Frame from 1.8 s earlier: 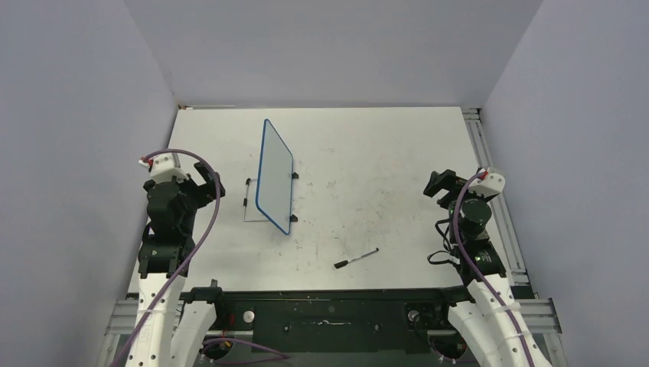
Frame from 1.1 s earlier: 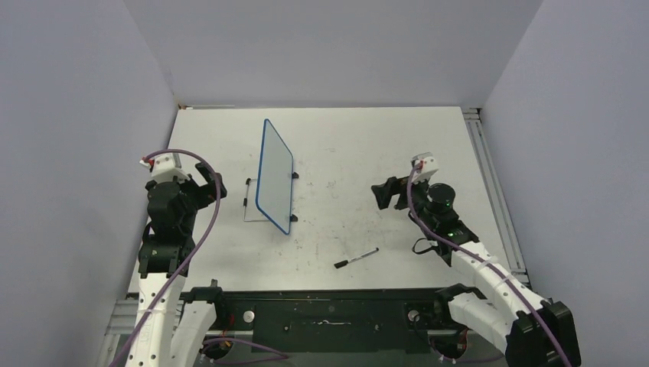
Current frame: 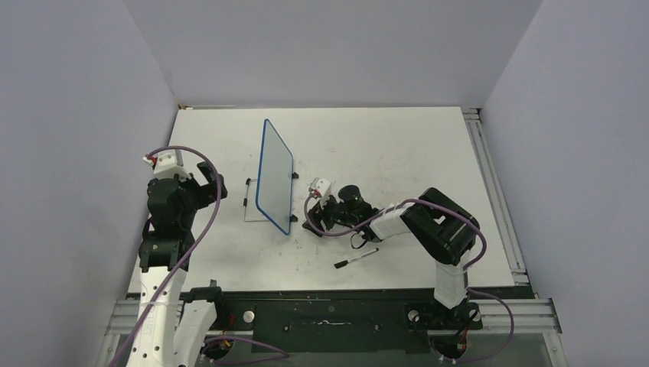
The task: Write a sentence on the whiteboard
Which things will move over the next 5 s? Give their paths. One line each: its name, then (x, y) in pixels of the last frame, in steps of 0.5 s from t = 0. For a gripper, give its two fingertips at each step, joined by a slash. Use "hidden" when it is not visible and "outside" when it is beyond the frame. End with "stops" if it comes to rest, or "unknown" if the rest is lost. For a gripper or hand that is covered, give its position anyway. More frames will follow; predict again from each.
blue-framed whiteboard: (275, 178) (275, 178) (274, 178) (273, 177) (285, 181) (305, 184) (327, 187) (335, 188) stops
robot's left gripper: (189, 186)/(220, 175) (188, 186)/(220, 175) (191, 186)/(223, 176) (192, 186)/(224, 177) (192, 186)/(224, 177) (192, 186)/(223, 177) (192, 186)/(223, 177) (193, 186)/(225, 177) (194, 186)/(226, 177) (235, 188)/(264, 193) (307, 228)/(328, 250)
robot's right gripper: (303, 224)/(312, 208) (298, 228)/(305, 212) (290, 225)/(295, 211) (287, 223)/(289, 216) (292, 225)/(293, 220) (303, 231)/(307, 226) (313, 230)/(318, 227) (315, 228)/(320, 227) (311, 238)/(331, 232) (330, 220)/(355, 216) (378, 201)/(401, 203)

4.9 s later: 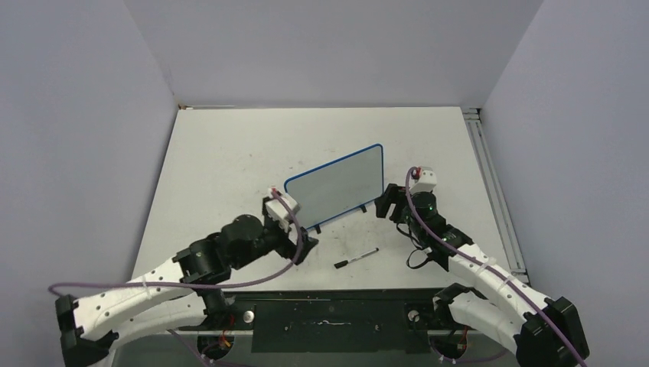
white marker pen: (358, 258) (358, 258) (358, 258) (358, 257) (357, 254) (358, 250) (354, 258) (347, 259) (347, 260) (347, 260) (346, 248)
robot's left gripper: (296, 219)/(318, 240) (335, 250)/(349, 269) (338, 255)/(346, 265) (338, 257)/(344, 265) (344, 259)/(345, 261) (342, 256)/(343, 259) (331, 265)/(331, 267) (327, 261)/(328, 264) (327, 261)/(328, 264) (327, 261)/(327, 264) (314, 219)/(331, 239)
robot's right gripper: (376, 201)/(399, 203) (382, 206)/(404, 208) (383, 208)/(404, 210) (384, 208)/(405, 210) (384, 209)/(405, 211) (372, 221)/(387, 218) (358, 242)/(364, 238) (355, 251)/(357, 249) (351, 255)/(352, 254) (350, 257)/(351, 256) (354, 233)/(355, 231)

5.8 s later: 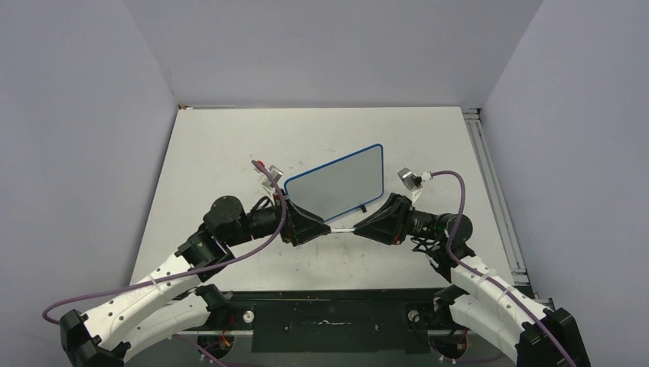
white marker pen: (344, 230) (345, 228) (347, 226) (349, 223) (352, 220) (356, 217) (359, 214) (359, 215) (358, 215) (343, 207) (326, 197)
black marker cap: (326, 230) (319, 228) (311, 225) (302, 222) hidden hidden hidden hidden (299, 269) stops
robot's left gripper: (323, 219)/(330, 226) (325, 224)/(326, 225) (322, 223)/(323, 225) (306, 215)/(307, 217) (292, 230)/(294, 230) (307, 257)/(310, 258) (304, 260)/(306, 261) (298, 258)/(307, 260) (281, 232)/(301, 234) (267, 189)/(283, 193) (278, 181)/(289, 185)
robot's right gripper: (355, 230)/(353, 227) (353, 229)/(352, 226) (355, 228)/(354, 225) (363, 223)/(362, 221) (368, 213)/(369, 210) (370, 214)/(372, 211) (368, 216)/(371, 214) (367, 217)/(370, 215) (365, 218)/(368, 216) (349, 214)/(352, 211) (331, 200)/(334, 198)

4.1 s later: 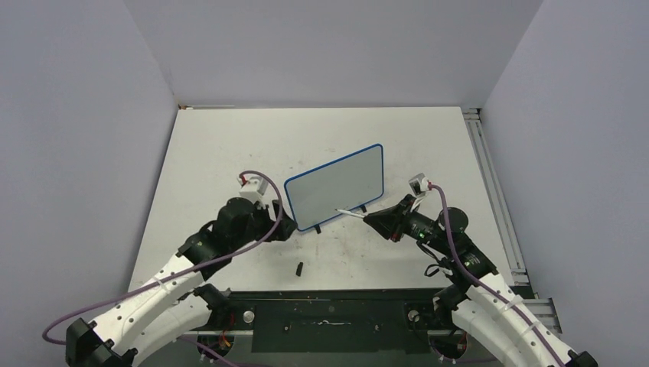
white marker pen: (357, 215) (340, 205) (323, 195) (316, 192) (315, 191) (315, 190) (314, 191) stops
robot's left gripper: (275, 222)/(296, 223) (269, 188)/(284, 192) (279, 181)/(288, 184) (284, 180)/(289, 182) stops
robot's right gripper: (364, 218)/(367, 215) (344, 213)/(347, 210) (328, 198)/(332, 195) (322, 194)/(325, 191) (320, 194)/(323, 191) (320, 193)/(324, 190) (320, 193)/(323, 190) (317, 195)/(321, 192) stops

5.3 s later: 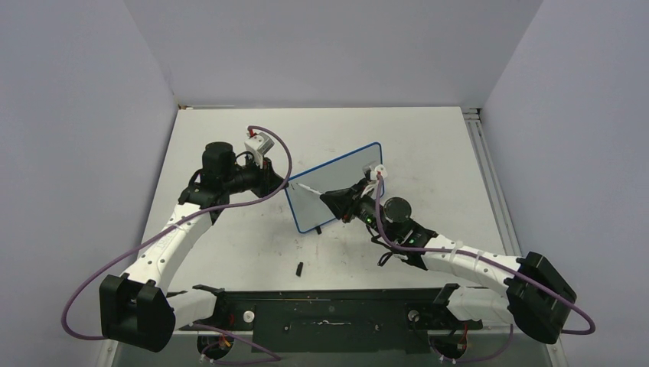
white marker pen: (317, 194) (317, 191) (316, 192) (317, 200) (315, 203) (319, 205) (323, 207) (324, 208) (324, 203) stops
robot's right gripper: (322, 195)/(325, 193) (321, 193)/(325, 191) (321, 193)/(325, 191) (322, 200)/(326, 198) (320, 203)/(324, 201) (323, 212)/(327, 210) (325, 210)/(329, 208) (327, 208)/(331, 206) stops

